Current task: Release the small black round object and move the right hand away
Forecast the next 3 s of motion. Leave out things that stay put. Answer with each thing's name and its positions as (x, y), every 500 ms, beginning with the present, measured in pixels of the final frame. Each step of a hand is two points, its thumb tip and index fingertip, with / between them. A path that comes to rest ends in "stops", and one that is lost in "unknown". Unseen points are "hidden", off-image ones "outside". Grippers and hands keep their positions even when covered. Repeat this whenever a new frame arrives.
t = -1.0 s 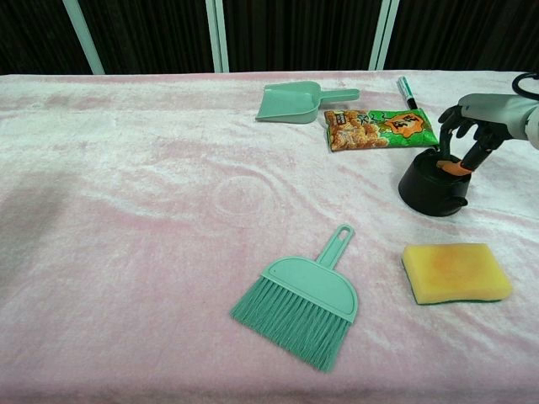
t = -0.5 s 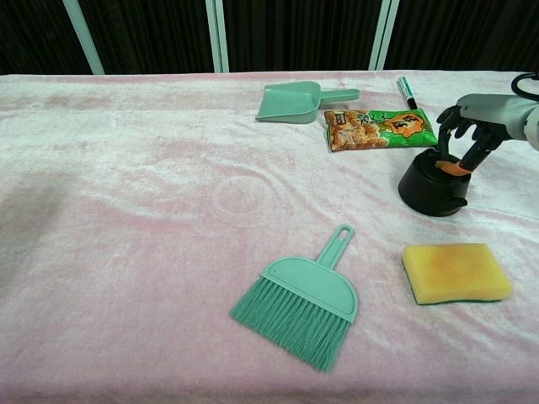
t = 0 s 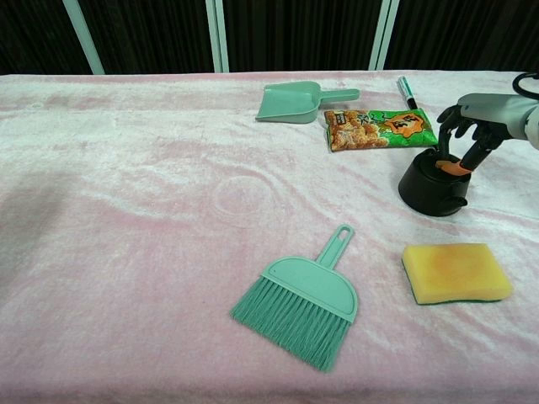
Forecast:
black round teapot lid: (440, 168) (438, 157) (462, 131) (527, 132) (536, 184) (533, 196) (532, 197)
right robot hand: (439, 165)/(443, 160) (437, 152)/(440, 146) (462, 127)/(467, 120) (526, 116)/(533, 109) outside (531, 194)/(535, 188) (537, 172)/(529, 124)

